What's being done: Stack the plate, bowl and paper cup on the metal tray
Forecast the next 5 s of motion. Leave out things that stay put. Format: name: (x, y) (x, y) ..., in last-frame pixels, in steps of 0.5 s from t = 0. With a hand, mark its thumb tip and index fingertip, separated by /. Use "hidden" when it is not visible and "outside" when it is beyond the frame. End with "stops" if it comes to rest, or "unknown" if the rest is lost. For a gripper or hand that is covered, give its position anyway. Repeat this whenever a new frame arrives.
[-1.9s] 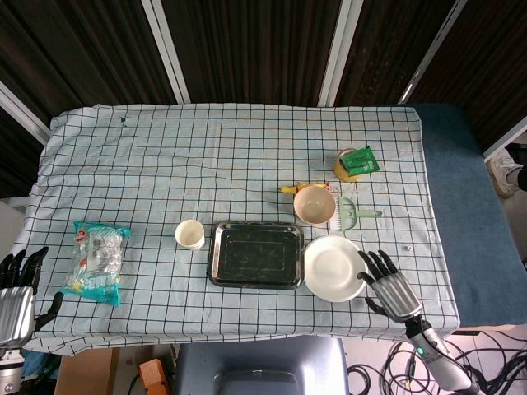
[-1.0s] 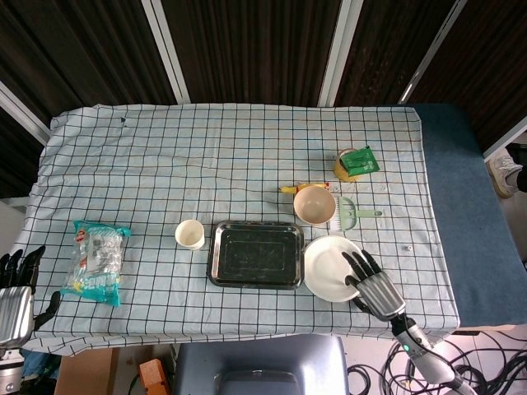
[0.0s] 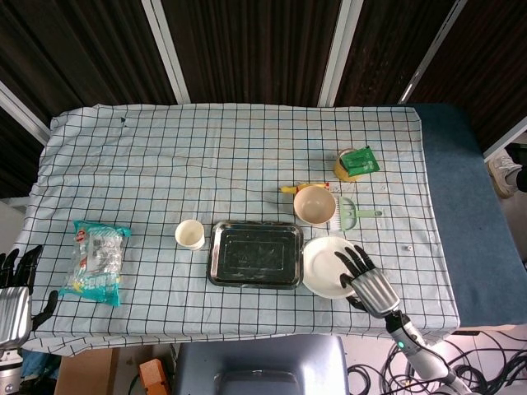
white paper plate: (333, 267) (332, 261) (321, 248) (275, 247) (255, 244) (249, 248) (245, 252) (244, 254) (242, 249) (245, 257) (240, 252)
right robot hand: (346, 295)/(343, 286) (341, 283)/(341, 276) (332, 273)/(331, 267) (282, 269)/(276, 260) (260, 267)/(253, 257) (254, 272)/(246, 263) (252, 278)/(240, 261) (250, 275)/(236, 249) (250, 271)/(232, 236) (255, 274)/(236, 241) (256, 269)/(237, 235)

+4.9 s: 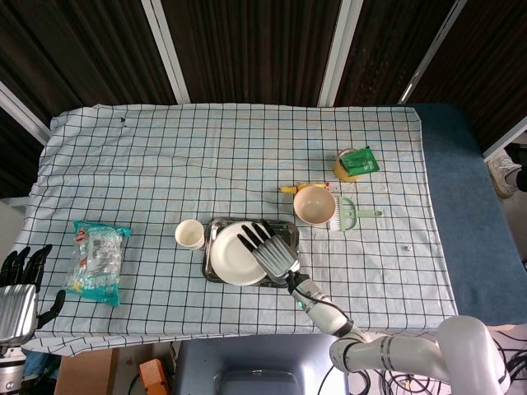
beige bowl: (315, 205) (315, 205) (315, 205) (315, 205) (315, 205) (315, 205) (315, 205) (315, 205) (314, 204) (313, 205) (304, 199)
right robot hand: (257, 270)/(239, 235) (254, 267)/(233, 232) (258, 268)/(241, 238) (259, 272)/(247, 253) (266, 275)/(255, 261) (267, 277)/(254, 259) (293, 242)/(281, 213) (323, 233)/(314, 207) (329, 226)/(323, 208) (321, 220)/(317, 208) (314, 213)/(312, 203)

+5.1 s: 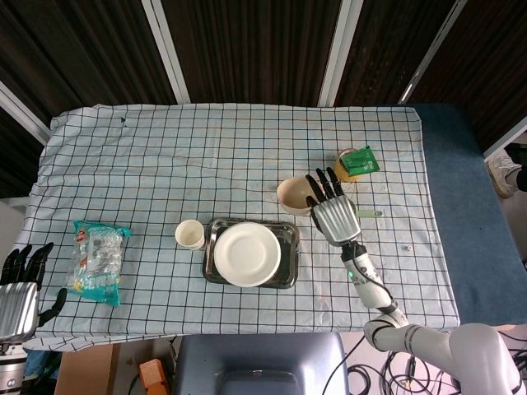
beige bowl: (299, 196) (255, 232) (244, 246) (246, 251) stops
left robot hand: (63, 290)/(51, 244) (63, 290)/(51, 244) (63, 291)/(51, 245) (64, 291)/(52, 245) (61, 290)/(47, 244) (77, 263)/(72, 225) (141, 247)/(145, 219) (171, 251)/(177, 228) (183, 249)/(188, 232) (188, 248)/(192, 237) (187, 244)/(190, 240)
right robot hand: (311, 211)/(310, 201) (270, 248)/(264, 238) (259, 262)/(251, 252) (264, 265)/(252, 248) (280, 274)/(261, 241) (402, 287)/(393, 248) (441, 286)/(440, 244) (453, 284)/(457, 240) (465, 286)/(474, 240) (468, 286)/(479, 239) (471, 286)/(483, 239)

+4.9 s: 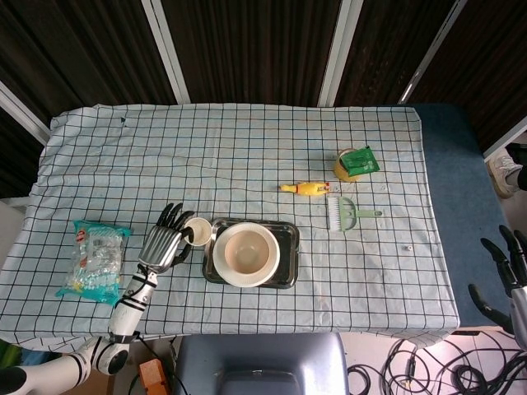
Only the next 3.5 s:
white paper cup: (197, 231) (192, 227) (202, 234) (223, 232) (237, 239) (242, 245) (246, 249) (246, 249)
left robot hand: (189, 245)/(191, 240) (183, 241)/(185, 238) (192, 249)/(195, 244) (213, 248)/(217, 242) (228, 253)/(231, 249) (230, 258)/(236, 244) (222, 261)/(230, 236) (186, 259)/(188, 217)
right robot hand: (471, 286)/(483, 239) (473, 286)/(486, 239) (473, 286)/(487, 239) (485, 279)/(503, 232) (486, 280)/(505, 232) (489, 280)/(508, 233) (489, 281)/(509, 233) (483, 283)/(502, 235)

